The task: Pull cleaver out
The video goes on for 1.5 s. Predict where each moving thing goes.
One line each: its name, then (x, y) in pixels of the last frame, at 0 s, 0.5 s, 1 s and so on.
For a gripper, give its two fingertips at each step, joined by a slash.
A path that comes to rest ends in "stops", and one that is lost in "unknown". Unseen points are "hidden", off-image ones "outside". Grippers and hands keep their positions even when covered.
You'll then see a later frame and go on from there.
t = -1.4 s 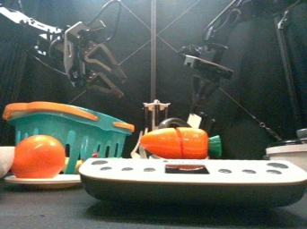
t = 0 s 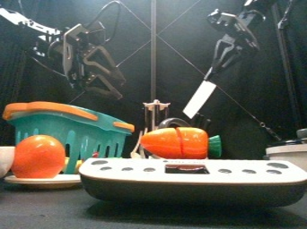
toy cleaver with black handle: (201, 96) (196, 74) (193, 63) (193, 65)
left gripper: (124, 83)/(121, 98) (123, 75)/(121, 90) (117, 60)/(117, 78) (109, 47)/(112, 67)
right gripper: (211, 70)/(215, 73) (214, 55)/(217, 58) (217, 47)/(219, 50) (218, 48)/(221, 52)

